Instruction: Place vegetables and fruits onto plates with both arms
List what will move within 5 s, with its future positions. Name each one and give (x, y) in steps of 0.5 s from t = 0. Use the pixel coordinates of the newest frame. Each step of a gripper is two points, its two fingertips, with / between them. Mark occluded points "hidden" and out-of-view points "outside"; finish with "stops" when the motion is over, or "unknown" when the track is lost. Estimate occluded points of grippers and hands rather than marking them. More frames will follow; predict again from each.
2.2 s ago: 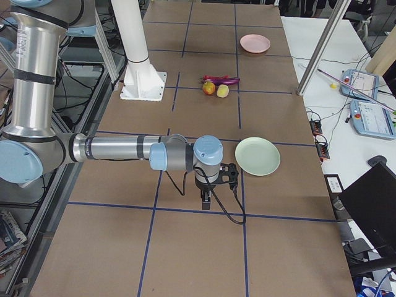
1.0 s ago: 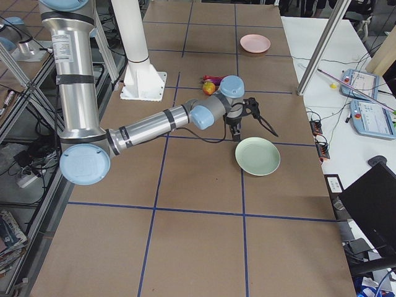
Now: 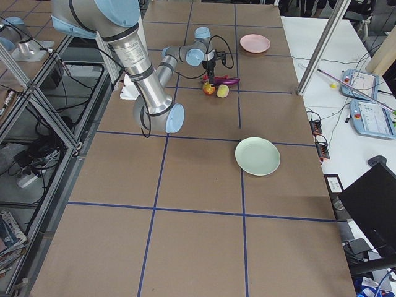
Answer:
red-yellow pomegranate: (209, 88) (209, 88) (212, 85) (216, 82) (228, 96) (246, 120) (248, 141) (248, 157) stops
robot's right gripper: (213, 78)/(213, 87) (212, 80)/(212, 89) (210, 84)/(210, 92) (212, 78)/(212, 85) (228, 82)/(230, 90) (245, 113)/(251, 124) (249, 145)/(256, 157) (250, 146)/(257, 159) (251, 118)/(256, 132) (238, 86)/(240, 98) (224, 79)/(224, 88)

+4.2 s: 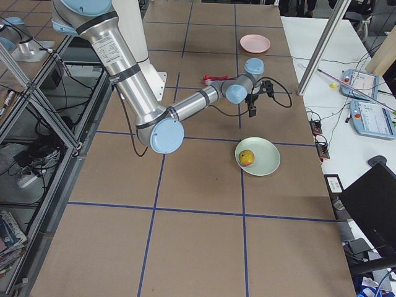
yellow-pink peach: hidden hidden hidden (229, 97) (241, 109) (254, 121) (264, 135) (271, 152) (272, 157) stops
robot's left gripper: outside/(215, 3) outside/(215, 3) outside/(215, 3) outside/(215, 3) outside/(215, 3) outside/(215, 3) outside/(215, 3) outside/(215, 3) outside/(216, 2) outside/(226, 2) (233, 16)/(231, 21)
robot's right gripper: (247, 105)/(251, 118) (231, 79)/(232, 89) (222, 81)/(222, 90) (220, 86)/(221, 93) (228, 83)/(228, 90) (250, 100)/(253, 107) (256, 128)/(263, 137) (256, 131)/(264, 144) (263, 138)/(270, 154) (233, 172)/(237, 191) (203, 181)/(203, 203)

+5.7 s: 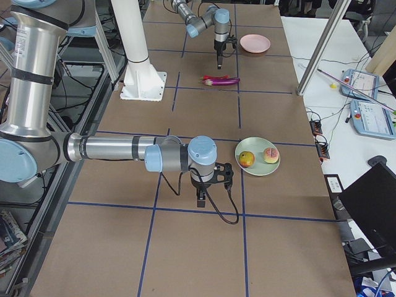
purple eggplant: (222, 82) (222, 82) (222, 82) (230, 73) (246, 54) (254, 44) (255, 42) stops
robot's left gripper: (218, 60)/(219, 67) (216, 76)/(217, 84) (214, 80)/(214, 87) (218, 80)/(218, 83) (236, 62)/(236, 64) (246, 42)/(246, 44) (247, 37)/(247, 40) (249, 33)/(248, 39) (245, 32)/(245, 39) (223, 57)/(224, 65) (212, 72)/(214, 80)

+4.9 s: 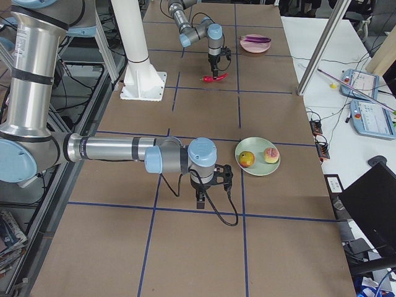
red chili pepper: (215, 78) (215, 78) (216, 76) (227, 65) (247, 47) (256, 40) (255, 44) stops
robot's left gripper: (214, 70)/(216, 78) (209, 77)/(210, 82) (208, 78)/(208, 82) (220, 67)/(221, 69) (245, 42)/(246, 45) (251, 39)/(252, 44) (252, 23)/(251, 30) outside/(241, 2) outside outside outside

